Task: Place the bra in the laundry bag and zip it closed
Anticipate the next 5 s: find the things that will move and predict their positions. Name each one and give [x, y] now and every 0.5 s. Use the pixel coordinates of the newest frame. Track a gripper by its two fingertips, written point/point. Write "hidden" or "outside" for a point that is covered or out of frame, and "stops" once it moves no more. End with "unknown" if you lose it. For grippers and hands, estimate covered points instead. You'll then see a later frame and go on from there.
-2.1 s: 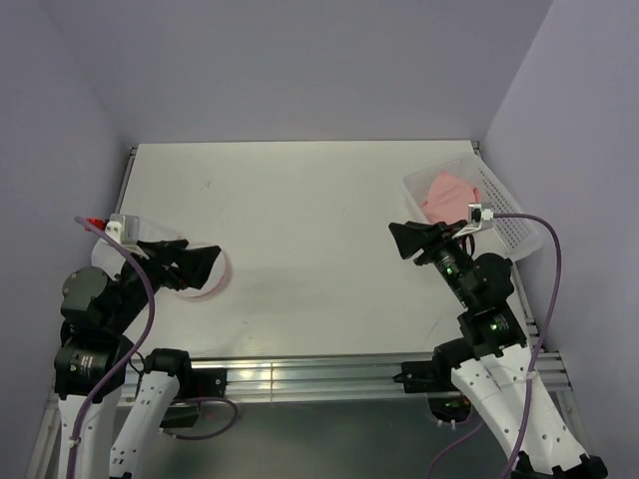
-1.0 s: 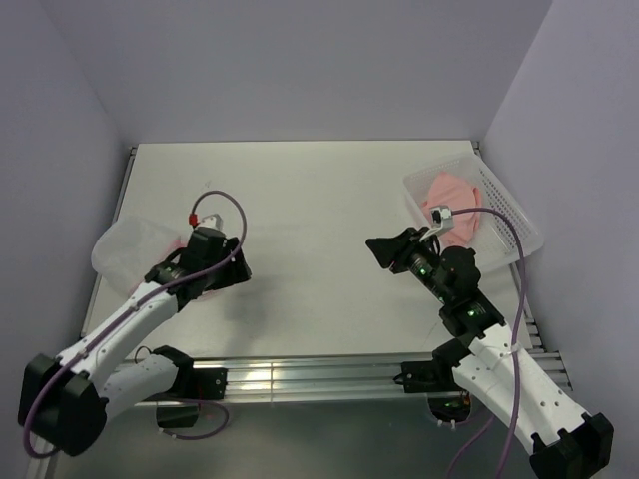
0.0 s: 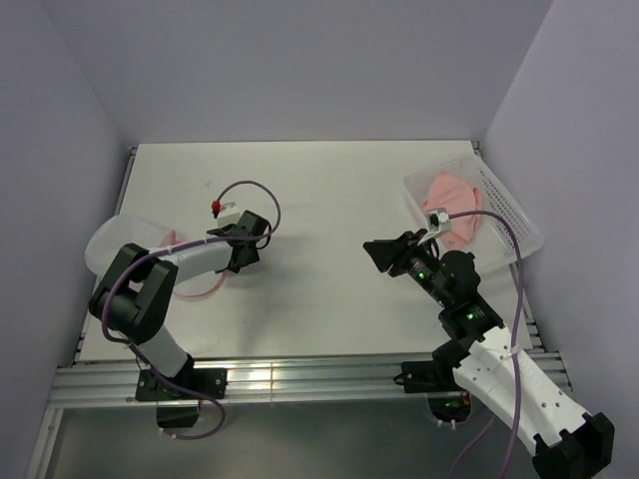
white mesh laundry bag with pink trim: [152, 257] [148, 260] [141, 262] [199, 245] [213, 229] stops
robot's left gripper: [220, 264]/[243, 257] [210, 265]/[232, 255] [211, 267]/[211, 267] [255, 236]/[255, 236] [264, 230]/[277, 224] [249, 219]/[272, 210] [282, 245]/[302, 258] [287, 253]/[309, 269] stops
robot's right gripper: [364, 243]/[373, 241] [363, 246]/[371, 244] [365, 246]/[373, 244] [363, 247]/[372, 246] [363, 247]/[372, 246] [369, 231]/[369, 231] [427, 192]/[432, 195] [472, 204]/[484, 216] [465, 208]/[475, 219] [461, 219]/[468, 227] [480, 186]/[480, 186]

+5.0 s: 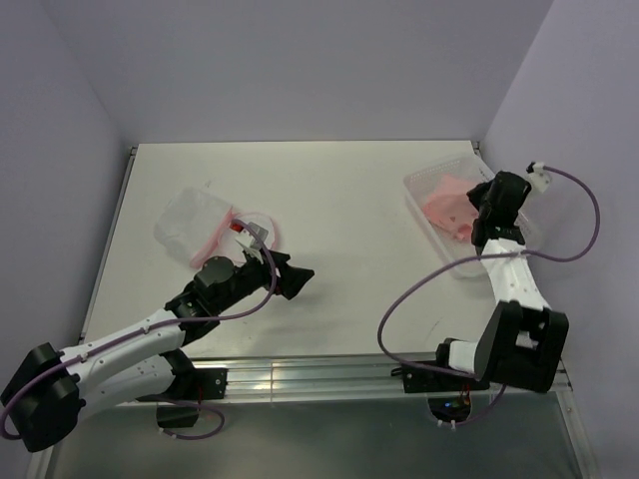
pink bra: [453, 208] [431, 182] [366, 130] [338, 237] [347, 280] [330, 202] [328, 216] [332, 237] [332, 239] [335, 247] [346, 278]
robot's left gripper: [289, 256]/[312, 270] [287, 255]/[311, 268] [283, 247]/[309, 257] [266, 243]/[294, 248] [272, 241]/[299, 244] [273, 240]/[301, 243] [270, 241]/[298, 243] [276, 259]/[300, 260] [288, 285]/[306, 288] [291, 290]/[310, 292] [277, 241]/[297, 243]
robot's right gripper: [480, 186]/[480, 186] [439, 127]/[439, 127] [388, 67]/[388, 67] [342, 216]/[342, 216] [352, 244]/[352, 244] [341, 153]/[341, 153] [347, 250]/[363, 256] [360, 267]/[367, 268] [355, 295]/[369, 296] [358, 295]/[358, 295] [352, 270]/[352, 270]

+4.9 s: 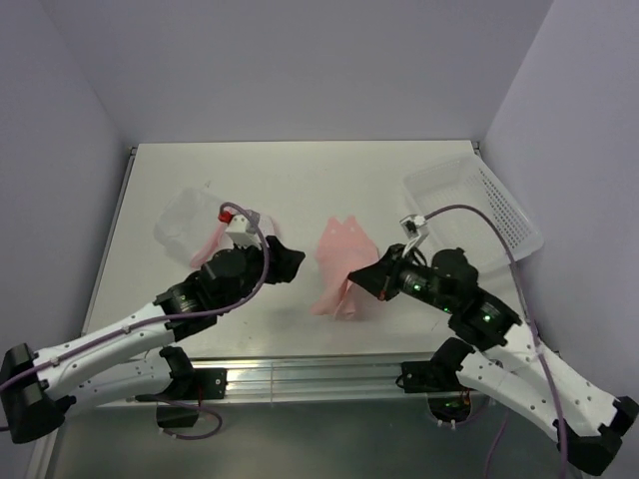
pink bra: [346, 267] [344, 325] [342, 288] [338, 274] [341, 294] [341, 291] [337, 255] [337, 259] [336, 267] [335, 272] [336, 279]
robot's left gripper: [282, 251]/[303, 253] [269, 226]/[291, 228] [269, 239]/[292, 240] [280, 246]/[303, 246] [302, 235]/[321, 233] [325, 253]/[334, 253] [336, 252]/[336, 252] [329, 254]/[329, 254] [320, 257]/[320, 257] [314, 284]/[314, 284] [326, 284]/[326, 284]
robot's right gripper: [349, 275]/[349, 275] [355, 250]/[355, 250] [333, 205]/[333, 205] [330, 193]/[330, 193] [340, 227]/[340, 227] [336, 203]/[336, 203] [330, 180]/[330, 180] [337, 198]/[337, 198] [350, 233]/[350, 233] [348, 234]/[348, 234] [347, 259]/[347, 259]

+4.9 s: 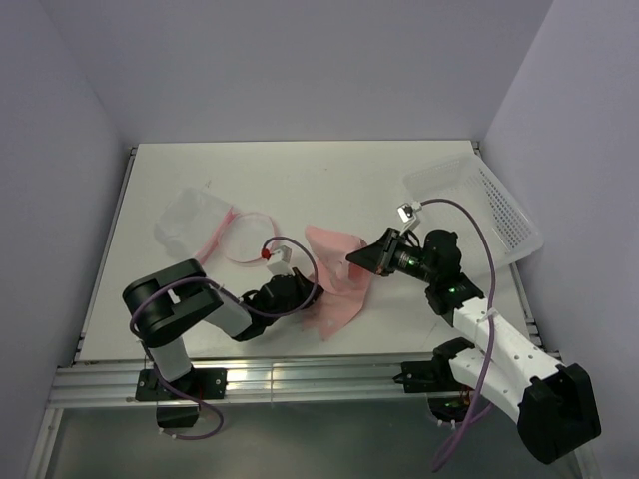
pink bra: [334, 279] [341, 278] [339, 284] [338, 288] [338, 288] [338, 288] [338, 283] [345, 245] [353, 238] stops
robot's left gripper: [322, 288]/[322, 288] [312, 282]/[317, 280] [290, 281]/[307, 276] [297, 276]/[318, 273] [300, 278]/[318, 276] [311, 275]/[316, 275] [317, 273]/[317, 273] [284, 232]/[301, 230] [195, 235]/[215, 226] [197, 231]/[215, 230] [202, 232]/[220, 235]
robot's right gripper: [347, 255]/[347, 255] [350, 271]/[350, 271] [345, 313]/[345, 313] [353, 275]/[374, 282] [355, 271]/[375, 281] [346, 266]/[363, 275] [343, 270]/[346, 272] [355, 228]/[355, 228] [365, 227]/[365, 227] [367, 232]/[367, 232] [366, 232]/[366, 232]

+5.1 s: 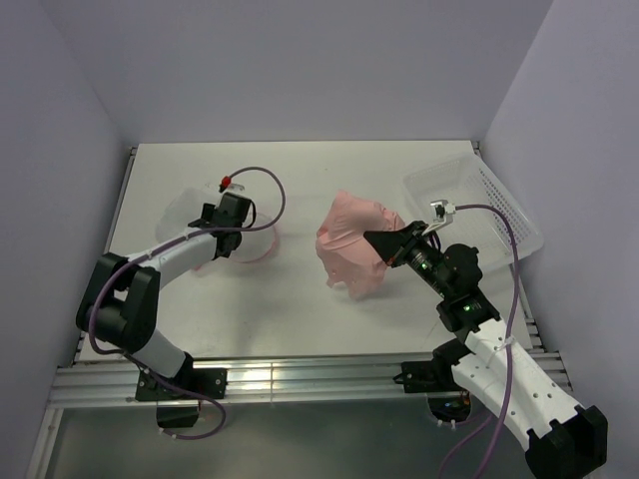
pink bra: [356, 242] [355, 239] [354, 238] [349, 222] [326, 196] [317, 193] [323, 192] [307, 218] [296, 234] [296, 243] [294, 251]
white mesh laundry bag with pink trim: [213, 229] [211, 228] [223, 230] [268, 239] [295, 242] [291, 243] [287, 248] [287, 248] [286, 249] [284, 247] [281, 246]
robot's left gripper: [203, 235]/[220, 238] [201, 232]/[210, 234] [211, 225]/[211, 225] [244, 204]/[244, 204] [266, 214]/[266, 214] [265, 214]/[265, 214] [264, 219]/[264, 219] [261, 218]/[261, 218] [262, 222]/[262, 222] [264, 216]/[264, 216] [266, 218]/[266, 218]
robot's right gripper: [366, 232]/[366, 232] [365, 233]/[365, 233] [364, 234]/[364, 234] [365, 209]/[365, 209] [336, 193]/[336, 193] [329, 188]/[329, 188] [331, 190]/[331, 190] [317, 213]/[317, 213] [299, 230]/[299, 230] [300, 245]/[300, 245] [300, 250]/[300, 250]

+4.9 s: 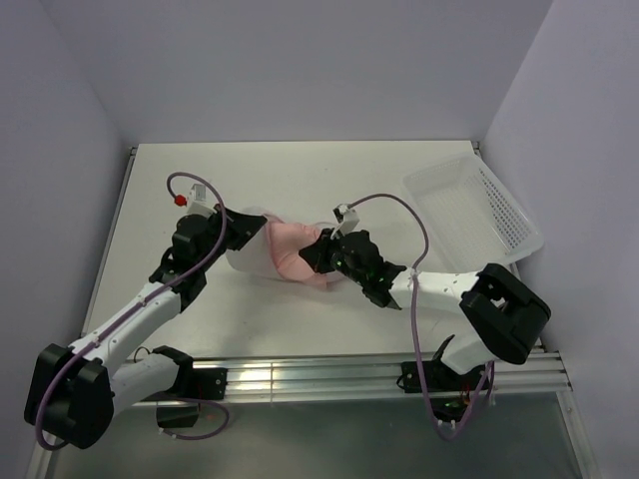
pink bra: [297, 251] [275, 245] [283, 258] [283, 259] [282, 259] [283, 257] [281, 253] [287, 251] [291, 253] [280, 270] [282, 273]
white mesh laundry bag with pink trim: [282, 246] [277, 245] [285, 258] [286, 258] [285, 258] [288, 251] [284, 245] [292, 231] [295, 222] [282, 242] [275, 239]
robot's left gripper: [264, 218]/[264, 218] [277, 225]/[277, 225] [271, 236]/[271, 236] [269, 241]/[269, 241] [268, 240]/[268, 240] [264, 238]/[264, 238] [265, 239]/[265, 239] [263, 249]/[263, 249] [263, 264]/[263, 264] [269, 271]/[269, 271] [271, 271]/[275, 268]
robot's right gripper: [302, 251]/[302, 251] [271, 236]/[271, 236] [278, 243]/[302, 243] [337, 232]/[355, 236] [345, 250]/[349, 251] [353, 206]/[353, 206] [329, 184]/[329, 184] [323, 188]/[323, 188] [315, 170]/[315, 170] [314, 186]/[314, 186] [291, 179]/[291, 179]

